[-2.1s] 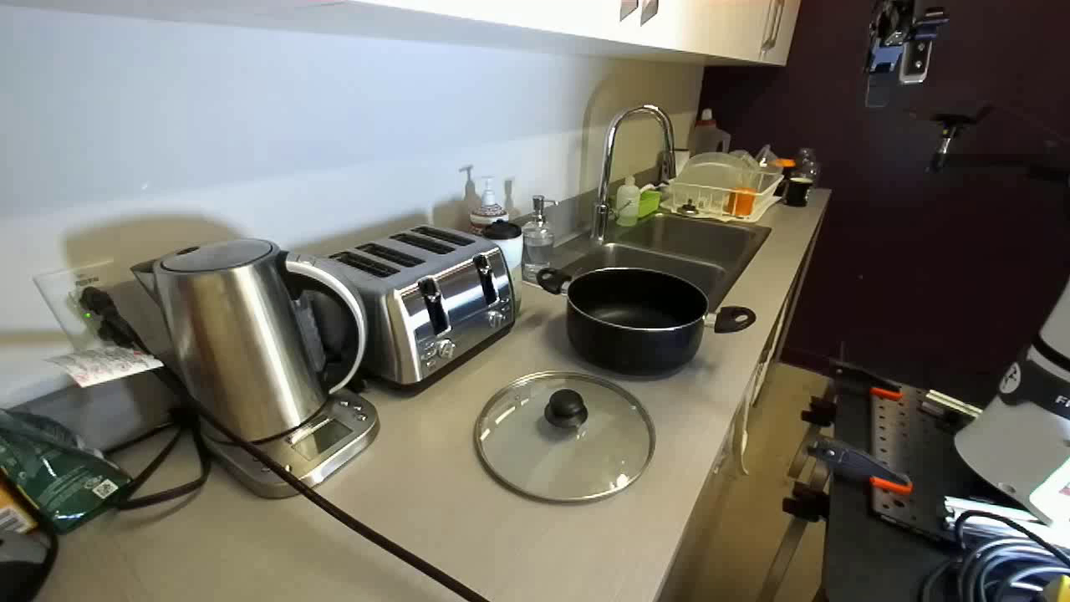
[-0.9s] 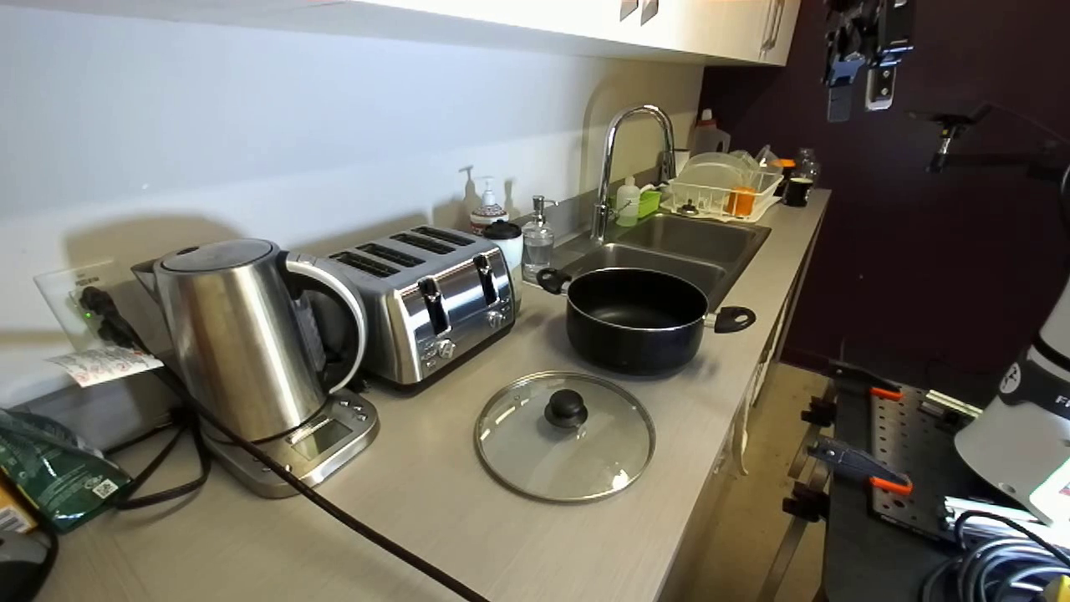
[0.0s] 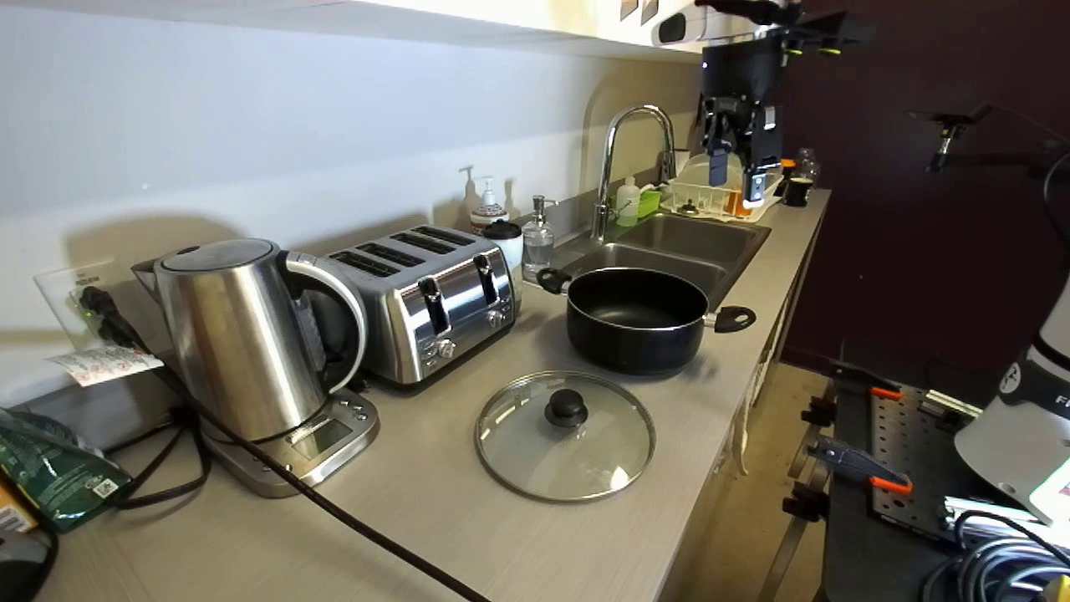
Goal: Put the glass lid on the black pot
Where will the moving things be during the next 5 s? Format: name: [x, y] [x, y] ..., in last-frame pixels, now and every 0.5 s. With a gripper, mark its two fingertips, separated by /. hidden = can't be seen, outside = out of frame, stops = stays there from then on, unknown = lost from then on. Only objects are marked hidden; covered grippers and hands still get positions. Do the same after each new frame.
gripper: [716, 184]/[747, 205] [690, 199]/[718, 224] [630, 252]/[660, 285] [598, 276]/[627, 309] [585, 284]/[614, 317] [583, 285]/[612, 319] [563, 315]/[596, 350] [556, 345]/[592, 380] [550, 357]/[585, 390] [539, 374]/[575, 406] [535, 385]/[570, 417]

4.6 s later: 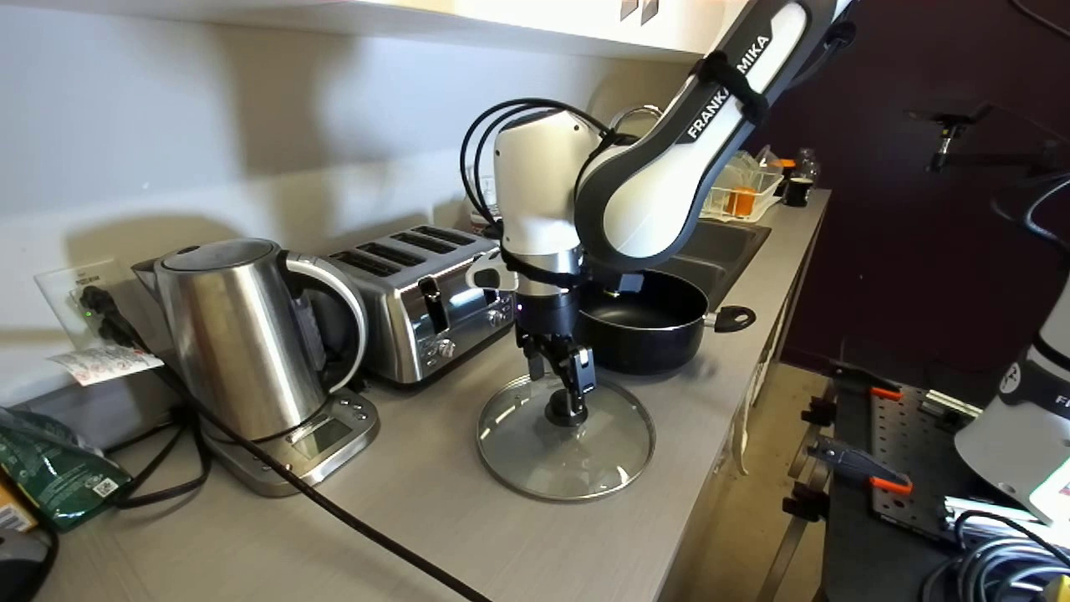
glass lid with black knob: [565, 435] [565, 435] [565, 435] [565, 435] [565, 435] [562, 449] [561, 460] [584, 438] [607, 399] [621, 351] [634, 319]
gripper: [537, 378]/[573, 410] [535, 386]/[570, 418] [540, 388]/[576, 419] [550, 397]/[577, 420] [552, 401]/[571, 417] [547, 413]/[569, 430] [541, 417]/[569, 436] [566, 395]/[596, 415] [592, 357]/[619, 378] [611, 312]/[631, 330] [625, 272]/[638, 286]

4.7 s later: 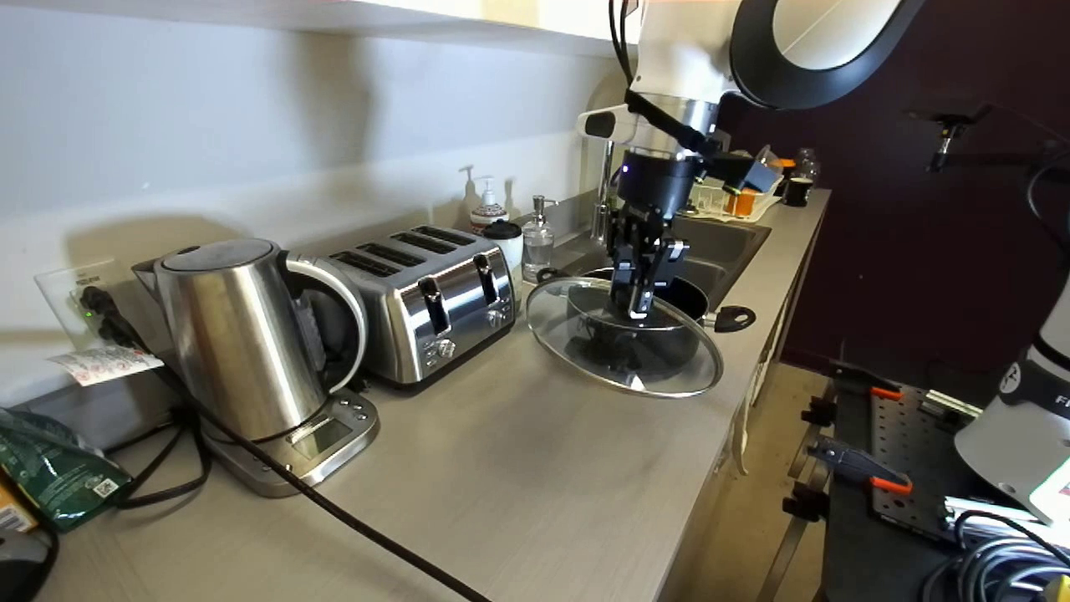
glass lid with black knob: [625, 334] [639, 311] [652, 287] [664, 273] [662, 271] [644, 277] [639, 284] [638, 289] stops
gripper: [615, 297]/[633, 314] [631, 264]/[642, 276] [648, 251]/[654, 259] [666, 245]/[667, 249] [664, 244]/[662, 247] [647, 253]/[641, 257] [643, 257]/[634, 262] [641, 264]/[632, 269] [638, 267]/[629, 272] stops

